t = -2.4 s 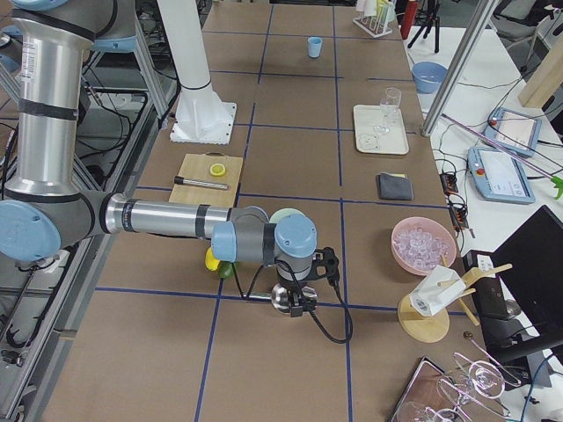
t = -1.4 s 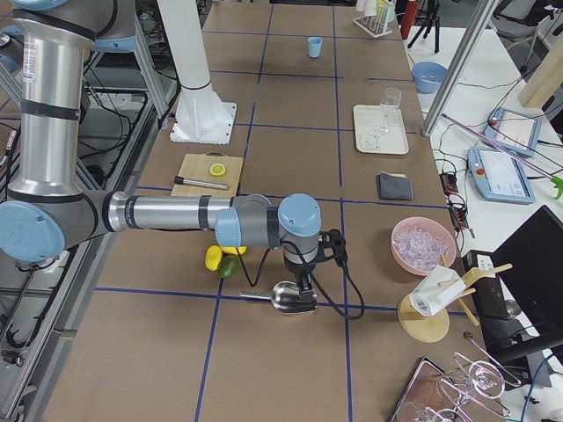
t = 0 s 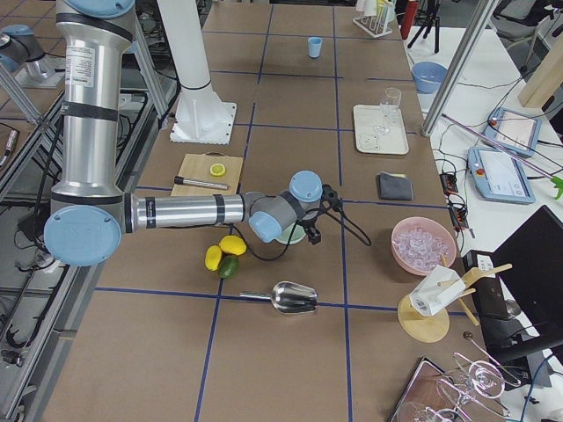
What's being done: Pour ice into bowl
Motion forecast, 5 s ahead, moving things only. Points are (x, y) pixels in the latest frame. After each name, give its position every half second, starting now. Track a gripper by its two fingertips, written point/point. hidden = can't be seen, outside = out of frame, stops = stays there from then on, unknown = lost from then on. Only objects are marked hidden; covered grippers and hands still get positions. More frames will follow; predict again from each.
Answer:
light green bowl: (289, 226) (289, 226) (296, 193) (305, 156) (309, 123) (308, 95) (306, 90) (303, 92) hidden hidden hidden
robot's left gripper: outside outside outside outside outside outside/(308, 0) outside/(308, 0) outside/(308, 0) outside outside outside
robot's right gripper: (299, 217)/(312, 239) (295, 228)/(306, 248) (298, 233)/(299, 235) (314, 190)/(314, 191) (316, 131)/(316, 132) (310, 102)/(310, 102) (304, 101)/(304, 101) (309, 94)/(309, 104) (334, 90)/(338, 105) (365, 143)/(379, 162) (364, 220)/(382, 245)

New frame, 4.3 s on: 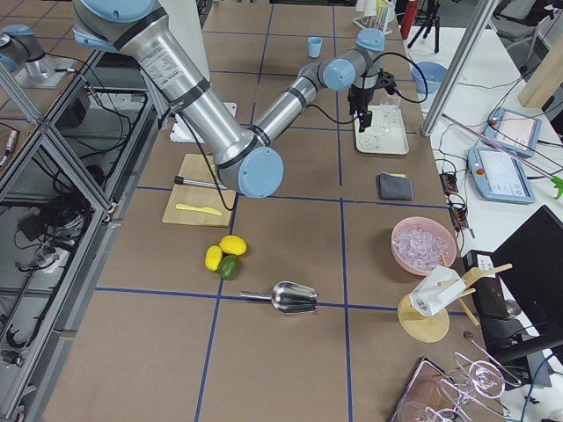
robot's left gripper: outside outside outside/(320, 1) (314, 25)/(310, 31) (303, 38)/(301, 45) (303, 41)/(303, 49) (308, 46)/(307, 54) (310, 47)/(308, 56) (314, 44)/(312, 53) (317, 47)/(316, 55) (317, 48)/(316, 56)
robot's right gripper: (352, 117)/(361, 133) (372, 188)/(390, 210) (351, 241)/(367, 268) (339, 246)/(355, 274) (333, 246)/(348, 274) stops

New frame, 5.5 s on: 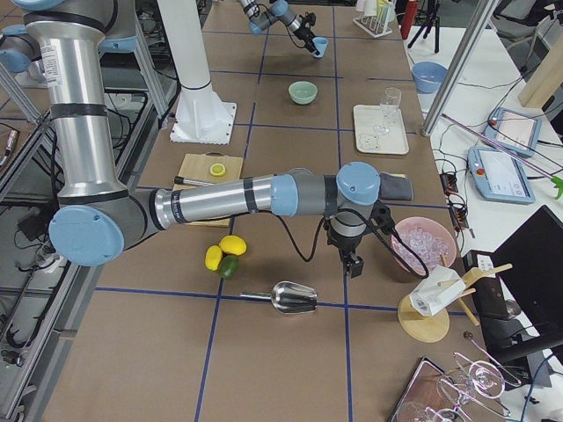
light blue cup: (320, 47) (323, 47) (327, 47) (330, 47) (330, 49) (326, 56) (322, 62) (320, 65) (317, 69) stops
robot's left gripper: (319, 49)/(318, 56) (323, 50)/(321, 57) (331, 49)/(326, 58) (335, 51)/(329, 59) (338, 46)/(331, 57) (334, 50)/(327, 62) (328, 59)/(321, 72) (328, 63)/(322, 75) (323, 65)/(318, 76) stops
robot's right gripper: (332, 245)/(347, 273) (331, 245)/(346, 273) (329, 248)/(343, 276) (325, 253)/(339, 281) (313, 266)/(321, 297) (304, 272)/(309, 303) (304, 272)/(309, 303) (304, 272)/(309, 304) (304, 273)/(309, 305) (302, 275)/(307, 307) (300, 277)/(304, 309)

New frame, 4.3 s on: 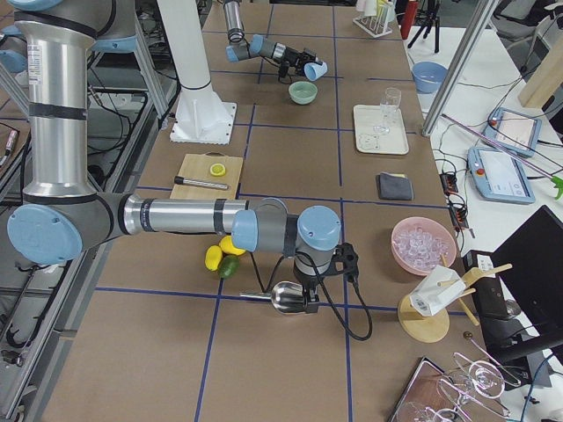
light blue cup: (316, 70) (314, 70) (313, 70) (312, 69) (311, 69) (310, 67) (310, 64) (310, 62) (310, 59) (314, 58) (315, 52)
robot's left gripper: (322, 66)/(317, 75) (321, 67)/(317, 74) (319, 66)/(316, 72) (316, 67)/(313, 72) (315, 67)/(312, 71) (315, 65)/(312, 70) (316, 60)/(313, 68) (316, 60)/(310, 73) (316, 60)/(310, 70) (318, 61)/(313, 69) (324, 47)/(320, 55)

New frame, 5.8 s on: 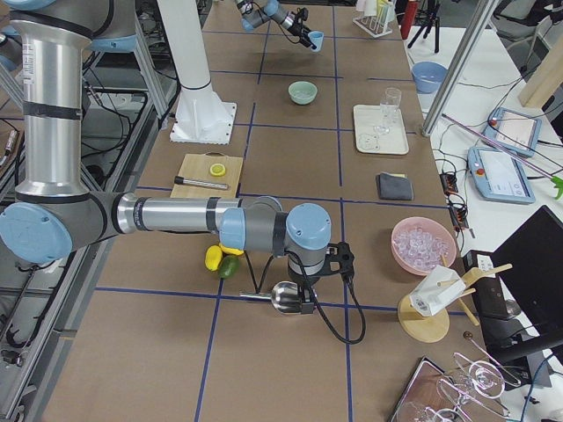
robot's left gripper: (316, 43)/(315, 50) (314, 46)/(313, 53) (312, 49)/(311, 55) (311, 47)/(309, 56) (316, 39)/(312, 48) (327, 19)/(321, 29) outside/(327, 8) outside outside stops
robot's right gripper: (302, 274)/(305, 306) (301, 274)/(305, 306) (301, 273)/(305, 306) (301, 273)/(305, 306) (302, 273)/(305, 305) (302, 271)/(306, 304) (310, 260)/(313, 292) (318, 227)/(322, 257) (321, 185)/(329, 209) (308, 143)/(320, 162) (300, 98)/(308, 116)

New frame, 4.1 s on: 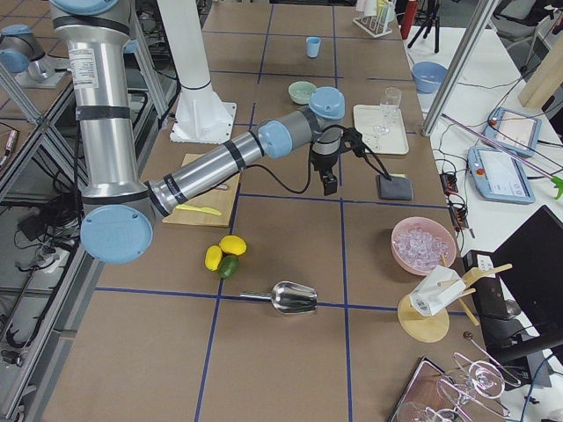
light green bowl: (303, 92) (303, 92) (303, 92) (303, 92) (303, 92) (303, 92) (304, 85) (310, 89) (315, 119) (308, 166) (292, 212)
robot's right gripper: (318, 172)/(328, 195) (305, 128)/(316, 147) (299, 90)/(306, 107) (299, 85)/(302, 100) (301, 92)/(303, 105) (301, 99)/(301, 104) (301, 96)/(301, 97) (314, 94)/(314, 94) (314, 130)/(314, 131) (315, 185)/(316, 186) (303, 231)/(303, 232)

